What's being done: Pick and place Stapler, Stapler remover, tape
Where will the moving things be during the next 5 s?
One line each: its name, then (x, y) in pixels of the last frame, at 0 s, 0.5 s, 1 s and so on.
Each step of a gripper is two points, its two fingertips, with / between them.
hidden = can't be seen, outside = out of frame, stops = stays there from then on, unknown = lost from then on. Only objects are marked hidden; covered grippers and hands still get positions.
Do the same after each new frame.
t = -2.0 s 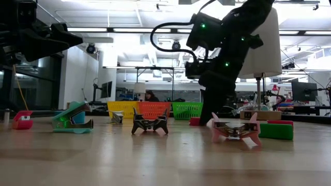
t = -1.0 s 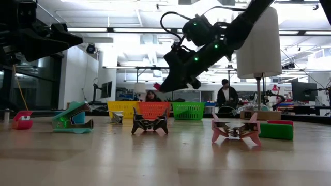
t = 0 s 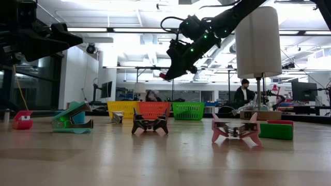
small red stapler: (164, 76) (160, 70) (152, 82) hidden hidden hidden hidden hidden hidden hidden hidden
robot's right gripper: (165, 79)/(166, 79) (160, 73)/(162, 73) (154, 85)/(155, 85) (159, 108)/(161, 108) (160, 108)/(162, 107) (160, 106)/(163, 106) (176, 89)/(179, 90) (196, 84)/(197, 86) (228, 105)/(227, 105) (253, 96)/(250, 98) (279, 114)/(272, 114)

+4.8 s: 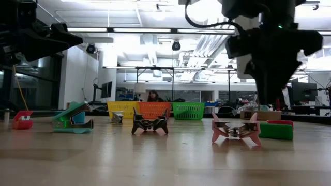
small red stapler: (280, 126) (280, 126) (280, 126) (280, 126) (279, 126) (267, 122) (238, 112) (186, 86) (169, 77) (161, 88) hidden
robot's right gripper: (269, 105)/(263, 105) (282, 122)/(274, 121) (288, 122)/(276, 121) (292, 130)/(279, 126) (290, 130)/(280, 127) (288, 129)/(284, 128) (241, 115)/(240, 115) (186, 88)/(187, 89) (170, 78)/(171, 79) (163, 91)/(164, 90) (160, 101)/(161, 100)

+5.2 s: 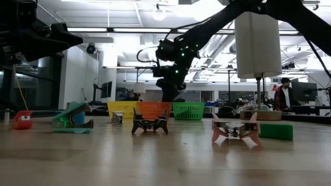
robot's right gripper: (163, 106)/(164, 106) (163, 107)/(164, 106) (162, 107)/(164, 106) (162, 105)/(165, 104) (169, 84)/(172, 84) (194, 81)/(196, 82) (213, 74)/(214, 76) (231, 61)/(233, 65) (243, 57)/(251, 62) (292, 104)/(294, 103) (285, 119)/(282, 118)

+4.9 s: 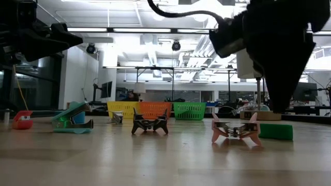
small green stapler: (276, 131) (276, 131) (276, 131) (276, 131) (275, 131) (273, 131) (269, 131) (249, 120) (202, 95) (160, 79) (159, 79)
robot's right gripper: (280, 113)/(278, 112) (291, 137)/(287, 133) (285, 143)/(278, 138) (282, 143)/(276, 138) (274, 142)/(274, 138) (272, 142)/(271, 138) (269, 140)/(269, 138) (253, 127)/(253, 126) (205, 99)/(206, 99) (161, 82)/(163, 83) (160, 82)/(161, 82)

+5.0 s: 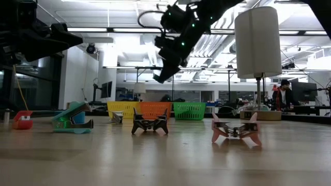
small green stapler: (159, 79) (159, 82) (162, 89) (164, 96) hidden hidden hidden hidden hidden hidden hidden
robot's right gripper: (160, 82)/(161, 82) (158, 85)/(160, 86) (158, 94)/(160, 95) (165, 99)/(166, 100) (163, 98)/(166, 99) (162, 98)/(167, 100) (160, 81)/(164, 84) (172, 77)/(176, 83) (208, 85)/(200, 90) (259, 122)/(237, 121) (265, 140)/(235, 131)

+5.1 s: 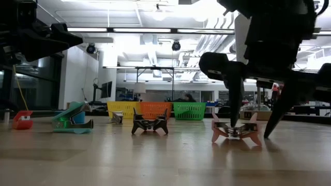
pink staple remover: (236, 130) (236, 130) (236, 130) (238, 129) (222, 127) (195, 111) (188, 79) (188, 73) (186, 71) (179, 67) (169, 62)
robot's left gripper: (82, 44)/(69, 50) (82, 44)/(69, 50) (82, 44)/(69, 50) (82, 44)/(69, 50) (82, 44)/(69, 50) (82, 44)/(69, 50) (82, 44)/(69, 50) (83, 37)/(71, 42) (83, 29)/(73, 35) (85, 30)/(76, 36) (93, 36)/(89, 41)
robot's right gripper: (265, 143)/(234, 133) (249, 138)/(219, 126) (251, 138)/(218, 126) (251, 142)/(222, 132) (241, 138)/(228, 135) (196, 117)/(193, 112) (192, 82)/(193, 77) (193, 77)/(194, 72) (192, 73)/(192, 68) (192, 73)/(193, 68) (178, 71)/(180, 66)

